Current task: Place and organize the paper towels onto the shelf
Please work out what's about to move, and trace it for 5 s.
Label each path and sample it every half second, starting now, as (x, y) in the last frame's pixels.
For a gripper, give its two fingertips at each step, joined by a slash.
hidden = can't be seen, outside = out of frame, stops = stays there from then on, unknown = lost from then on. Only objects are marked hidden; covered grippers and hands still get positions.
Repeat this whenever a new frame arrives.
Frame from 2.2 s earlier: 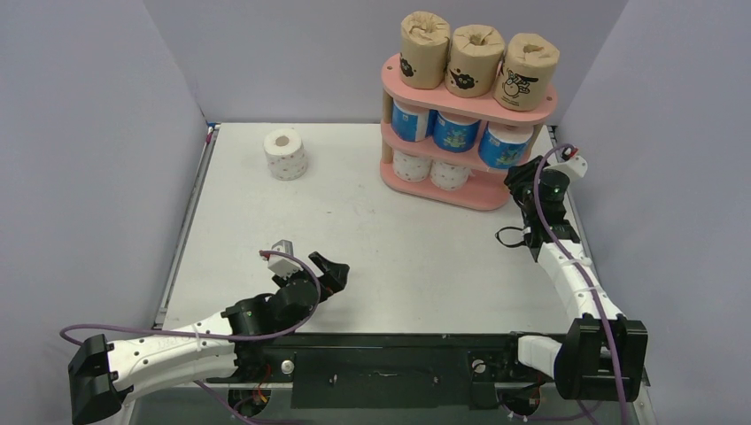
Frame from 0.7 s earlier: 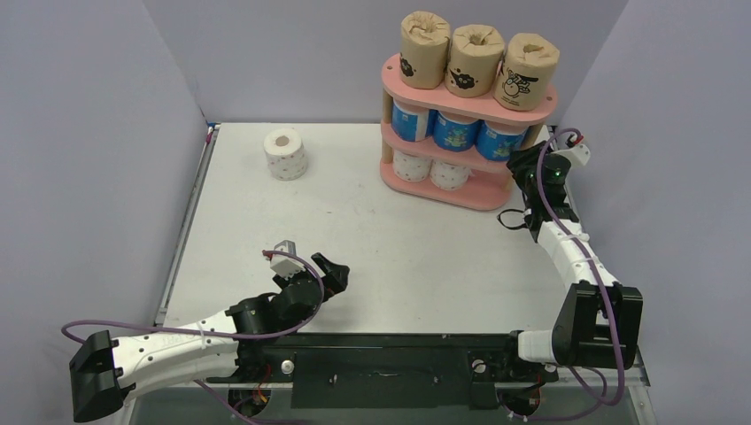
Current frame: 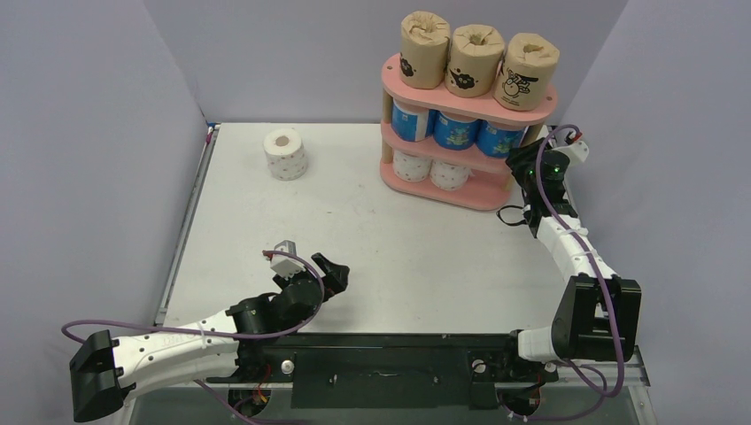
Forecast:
white dotted paper roll: (285, 154) (285, 154) (285, 154) (285, 154) (287, 155) (287, 155) (287, 156) (287, 162) (341, 192) (391, 240) (405, 255)
robot's left gripper: (320, 279)/(346, 267) (312, 275)/(340, 262) (289, 236)/(316, 217) (262, 185)/(286, 160) (260, 155)/(281, 131) (263, 165)/(282, 145) (263, 164)/(278, 148) (269, 160)/(276, 153) (310, 187)/(319, 181) (371, 234)/(383, 233) (389, 251)/(401, 252)
robot's right gripper: (513, 150)/(522, 160) (512, 160)/(530, 176) (448, 228)/(472, 235) (439, 252)/(471, 261) (437, 263)/(471, 271) (436, 261)/(469, 268) (436, 263)/(469, 269) (438, 263)/(471, 269) (451, 248)/(486, 257) (462, 241)/(493, 257) (463, 247)/(492, 264)

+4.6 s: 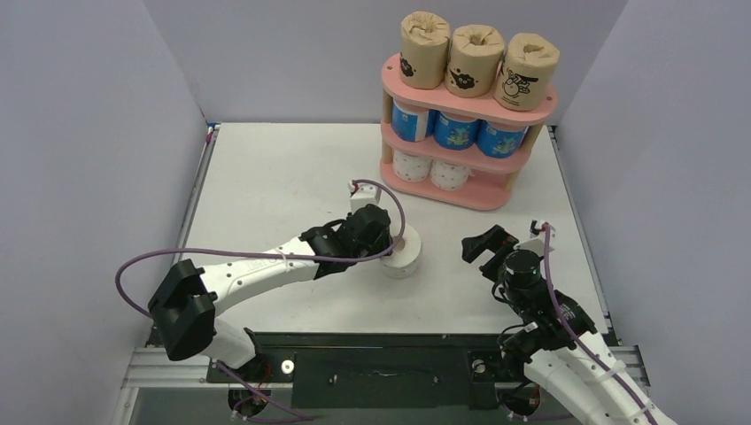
white dotted paper roll: (400, 250) (406, 256) (412, 263) (410, 262) (409, 262) (407, 262) (407, 262) (407, 262) (423, 259) (476, 236) (491, 227)
robot's left gripper: (377, 240)/(389, 240) (390, 250)/(403, 251) (390, 251)/(409, 252) (378, 237)/(414, 239) (319, 257)/(350, 249) (312, 265)/(340, 254) (309, 269)/(337, 257) stops
robot's right gripper: (464, 240)/(493, 257) (463, 248)/(492, 266) (459, 251)/(489, 266) (450, 250)/(483, 261) (425, 254)/(457, 261) (413, 256)/(442, 262) (413, 254)/(435, 260) (417, 254)/(429, 258) (432, 252)/(443, 256) (487, 232)/(497, 240) (505, 224)/(512, 234)

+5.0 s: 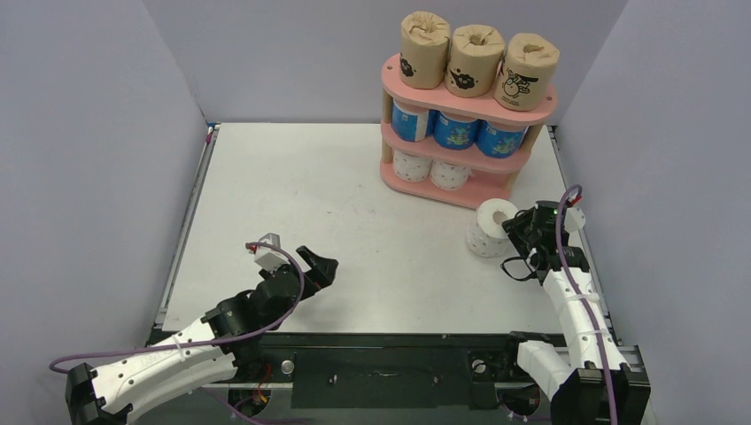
white dotted paper roll: (492, 227) (499, 202) (498, 203) (496, 198) (494, 194) stops
robot's right gripper: (505, 223)/(512, 234) (513, 199)/(519, 210) (512, 199)/(517, 210) (509, 195)/(515, 206) (509, 185)/(514, 196) (508, 185)/(512, 196) (506, 183)/(511, 194) (505, 178)/(511, 193) (506, 176)/(514, 195) (512, 197)/(517, 207) (499, 221)/(505, 232)

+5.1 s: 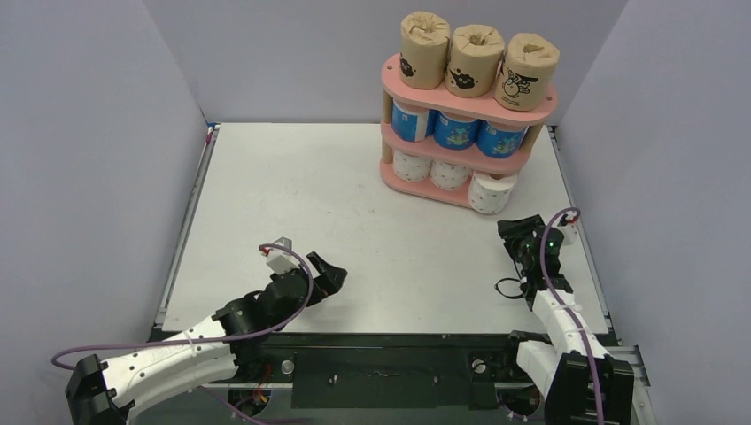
white dotted paper roll: (492, 191) (492, 191) (492, 191) (492, 191) (492, 191) (492, 189) (492, 188) (492, 188) (489, 183) (487, 179) (486, 176)
robot's right gripper: (500, 222)/(506, 232) (499, 225)/(500, 227) (500, 211)/(500, 213) (498, 205)/(499, 207) (488, 209)/(489, 211) (491, 198)/(492, 200) (492, 200)/(492, 202) (491, 209)/(492, 211) (493, 195)/(494, 197) (492, 193)/(493, 195) (494, 189)/(495, 191)

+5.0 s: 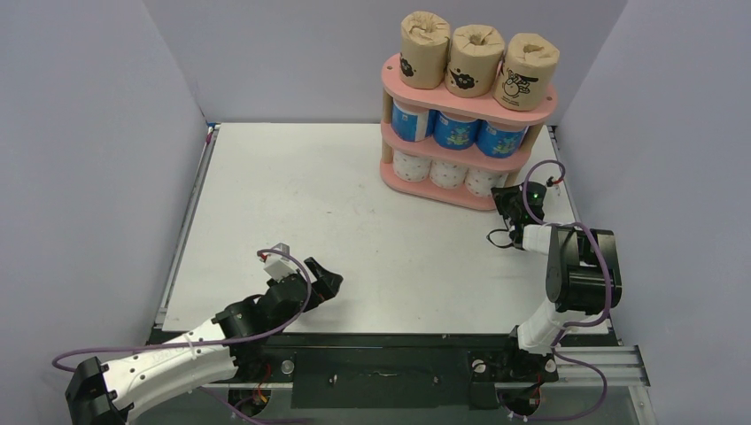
robot's right gripper: (494, 189)/(495, 191) (494, 188)/(495, 190) (495, 196)/(496, 198) (455, 192)/(455, 193) (432, 187)/(433, 189) (490, 167)/(491, 168) (506, 155)/(507, 157) (505, 149)/(506, 151) (465, 159)/(466, 160) (422, 141)/(423, 142) (413, 137)/(414, 139)

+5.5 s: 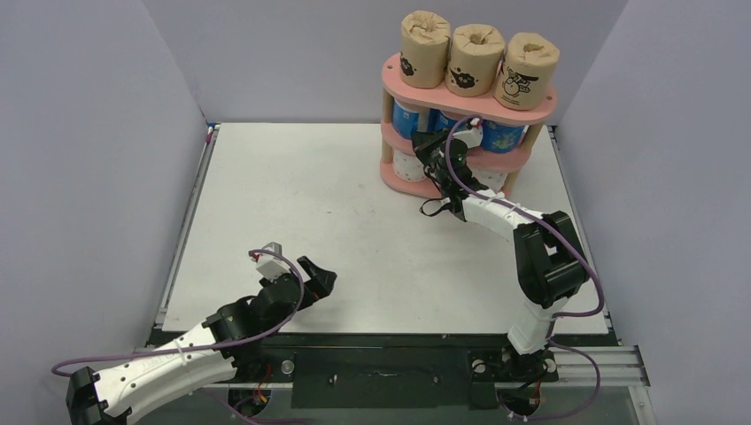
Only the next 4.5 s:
robot's left gripper: (307, 285)/(334, 273) (306, 286)/(333, 274) (300, 280)/(328, 269) (277, 253)/(313, 243) (228, 235)/(261, 220) (242, 224)/(275, 217) (238, 221)/(270, 213) stops
robot's right gripper: (414, 132)/(415, 134) (412, 139)/(414, 140) (418, 181)/(440, 186) (472, 209)/(497, 225) (493, 207)/(519, 229) (486, 214)/(516, 234) (498, 207)/(527, 229) (544, 215)/(570, 240) (529, 219)/(558, 239) (516, 211)/(547, 226)

